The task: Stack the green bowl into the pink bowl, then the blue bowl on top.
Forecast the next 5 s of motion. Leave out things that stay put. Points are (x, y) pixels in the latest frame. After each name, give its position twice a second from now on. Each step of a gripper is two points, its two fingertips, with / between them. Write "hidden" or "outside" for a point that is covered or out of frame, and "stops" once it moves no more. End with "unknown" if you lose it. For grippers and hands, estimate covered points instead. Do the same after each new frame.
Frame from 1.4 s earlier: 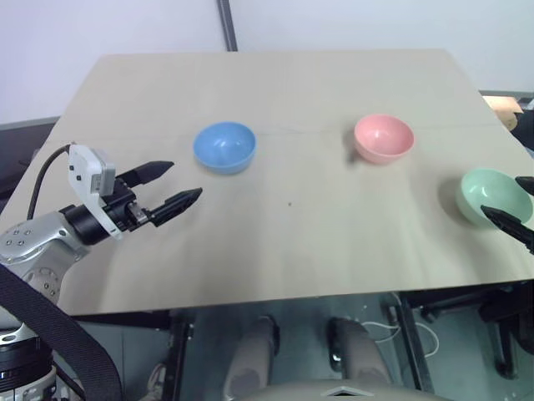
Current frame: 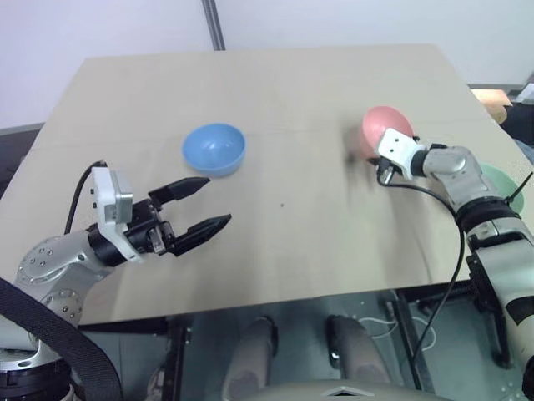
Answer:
pink bowl: (386, 134) (353, 156) (317, 185) (310, 189) stops
green bowl: (486, 194) (488, 194) (490, 195) (492, 191) (495, 184) (395, 143) (324, 173) (312, 183) stops
blue bowl: (214, 150) (216, 149) (219, 148) (219, 148) (219, 148) (215, 149) (218, 148) (219, 148) (240, 144) (290, 135) (313, 175)
left gripper: (210, 180)/(232, 216) (202, 186)/(225, 220) (196, 192)/(219, 224) (214, 188)/(229, 226) (238, 184)/(243, 232) (215, 173)/(233, 206) (192, 163)/(219, 190) (207, 152)/(225, 181) (238, 158)/(244, 172) (284, 163)/(290, 176) (328, 164)/(315, 206)
right gripper: (373, 152)/(366, 160) (351, 167)/(345, 183) (328, 184)/(323, 213) (387, 175)/(377, 199) (451, 183)/(445, 193) (378, 165)/(364, 173) (318, 172)/(308, 205) (322, 151)/(305, 191) (349, 144)/(323, 181) (386, 149)/(356, 182) (395, 153)/(363, 184)

